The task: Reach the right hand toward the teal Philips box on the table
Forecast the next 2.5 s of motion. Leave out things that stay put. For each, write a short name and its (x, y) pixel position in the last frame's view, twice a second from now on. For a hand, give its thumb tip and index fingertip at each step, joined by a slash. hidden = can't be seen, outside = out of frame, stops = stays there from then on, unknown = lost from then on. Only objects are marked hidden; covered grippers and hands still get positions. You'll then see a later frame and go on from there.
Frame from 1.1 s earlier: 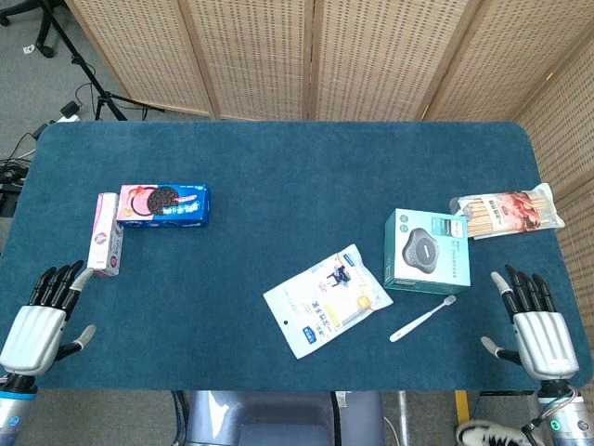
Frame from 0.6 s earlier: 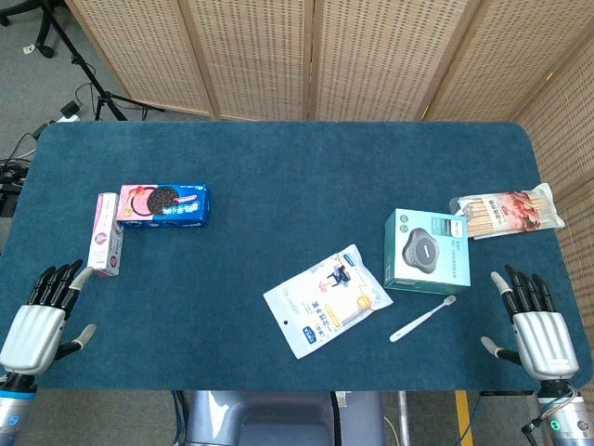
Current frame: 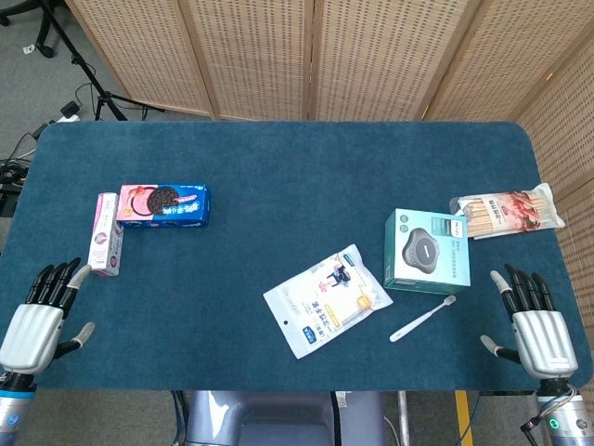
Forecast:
left hand: (92, 323)/(89, 266) (90, 321)/(85, 264) (85, 311)/(90, 288) (83, 309)/(89, 306) stops
right hand: (482, 336)/(492, 271) (481, 335)/(492, 271) (481, 319)/(489, 260) (476, 299)/(475, 249) (481, 295)/(469, 254) (468, 298)/(455, 260)

